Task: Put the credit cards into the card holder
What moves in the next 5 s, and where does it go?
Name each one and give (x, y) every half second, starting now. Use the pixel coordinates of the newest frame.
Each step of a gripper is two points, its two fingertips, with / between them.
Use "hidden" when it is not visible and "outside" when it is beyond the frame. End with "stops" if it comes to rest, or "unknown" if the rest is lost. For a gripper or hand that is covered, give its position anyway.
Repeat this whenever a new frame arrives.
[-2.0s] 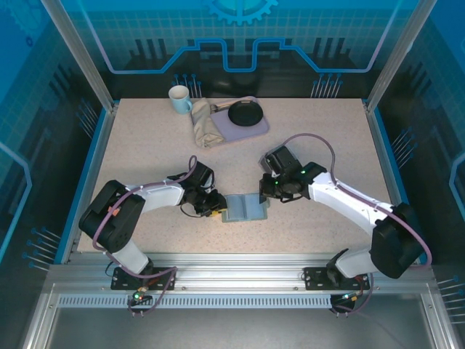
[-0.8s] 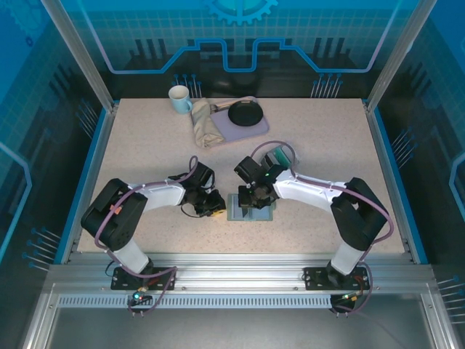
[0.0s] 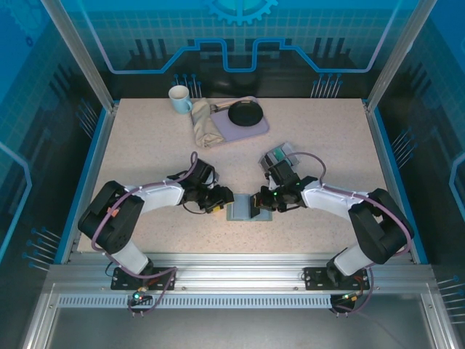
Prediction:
black credit card: (255, 205) (253, 203) (250, 202) (248, 203) (246, 205) (244, 206) (241, 207) (238, 207) stops
robot's right gripper: (257, 205)/(257, 205) (256, 205)/(256, 205) (253, 202)/(253, 202) (250, 204)/(250, 204) (244, 205)/(244, 205) (241, 207)/(243, 208) (247, 210)/(250, 211) (242, 209)/(243, 210) (243, 205)/(249, 207) (257, 191)/(277, 192) (256, 196)/(279, 194)

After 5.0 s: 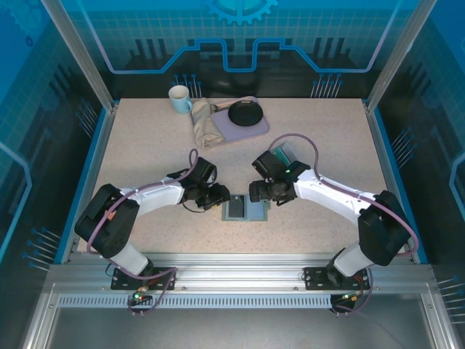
black credit card: hidden hidden (271, 164) hidden hidden hidden (271, 164) (263, 167) (249, 172) stops
clear plastic card box: (280, 161) (280, 161) (280, 161) (280, 161) (280, 161) (280, 161) (280, 161) (272, 165) (259, 173) stops
robot's left gripper: (219, 204)/(228, 200) (217, 205)/(229, 199) (218, 208)/(230, 202) (220, 208)/(229, 203) (221, 207)/(229, 203) (220, 207)/(229, 203) (221, 199)/(231, 195) (221, 198)/(231, 193) (221, 197)/(230, 193) (213, 194)/(224, 188) (209, 197)/(220, 190)
robot's right gripper: (256, 195)/(279, 194) (252, 204)/(274, 201) (258, 208)/(270, 207) (260, 207)/(272, 206) (269, 205)/(282, 205) (274, 198)/(290, 199) (283, 151)/(303, 154) (270, 149)/(286, 154) (261, 161)/(278, 162) (245, 164)/(257, 162) (246, 171)/(255, 168)

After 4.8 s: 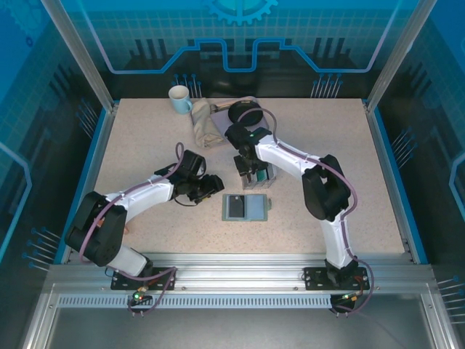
black credit card: (249, 173) (250, 173) (253, 172) (254, 172) (256, 172) (256, 171) (253, 167) (251, 165) (250, 165) (244, 165) (238, 190)
clear plastic card box: (259, 173) (260, 173) (262, 172) (264, 172) (264, 172) (266, 172) (270, 171) stops
robot's left gripper: (210, 195)/(221, 189) (208, 197)/(219, 190) (208, 197)/(219, 190) (208, 198)/(219, 191) (208, 198)/(219, 191) (208, 198)/(219, 191) (208, 198)/(219, 191) (218, 188)/(228, 180) (238, 168)/(242, 160) (241, 161)/(241, 161) (233, 191)/(233, 191)
robot's right gripper: (245, 171)/(255, 168) (248, 172)/(257, 168) (251, 171)/(261, 167) (253, 170)/(261, 166) (255, 169)/(262, 166) (257, 168)/(261, 166) (257, 164)/(258, 163) (259, 161)/(259, 161) (254, 160)/(254, 160) (252, 158)/(253, 159) (257, 195)/(274, 198)

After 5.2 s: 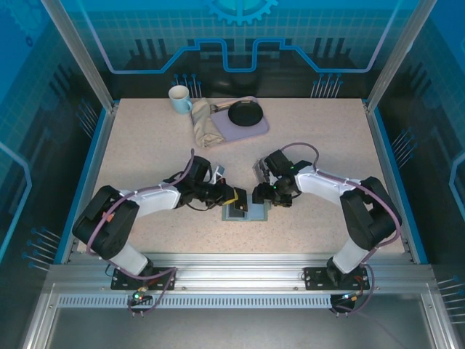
black credit card: (240, 199) (240, 207) (242, 206) (245, 206) (250, 206) stops
robot's left gripper: (236, 198)/(236, 198) (238, 206)/(238, 206) (240, 204)/(240, 204) (243, 205)/(243, 205) (248, 205)/(249, 205) (245, 210)/(249, 209) (244, 210)/(245, 210) (248, 209)/(248, 209) stops
robot's right gripper: (257, 202)/(274, 204) (263, 206)/(271, 207) stops

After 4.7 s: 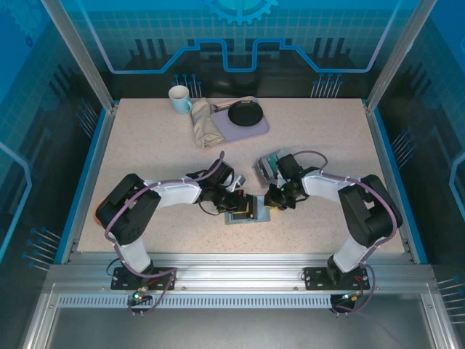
black credit card: (249, 207) (253, 207) (256, 208) stops
robot's left gripper: (247, 211)/(247, 211) (250, 211)/(250, 211) (250, 213)/(253, 212) (249, 213)/(250, 213) (251, 212)/(252, 212) (243, 209)/(252, 206) (220, 205)/(233, 199) (223, 209)/(235, 203) (230, 204)/(231, 203) stops
robot's right gripper: (266, 206)/(269, 207) (266, 206)/(269, 207) (266, 205)/(270, 207) (266, 205)/(270, 207) (266, 206)/(269, 207) (265, 205)/(270, 207) (266, 205)/(273, 207) (266, 207)/(272, 208) (267, 207)/(272, 208) (269, 204)/(277, 206) (273, 201)/(279, 202)

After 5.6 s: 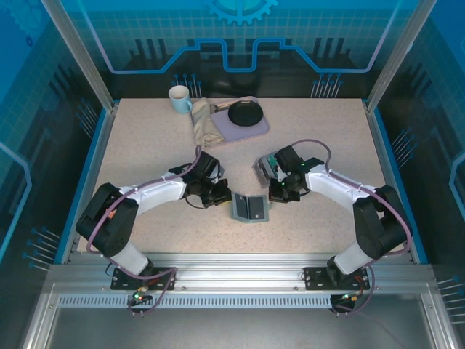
robot's left gripper: (231, 200)/(231, 200) (249, 197)/(252, 197) (257, 205)/(266, 204) (257, 205)/(266, 204) (258, 206)/(264, 205) (248, 199)/(256, 198) (241, 200)/(249, 198) (241, 200)/(249, 198) (241, 202)/(249, 201) (241, 209)/(249, 207) (245, 210)/(252, 208)

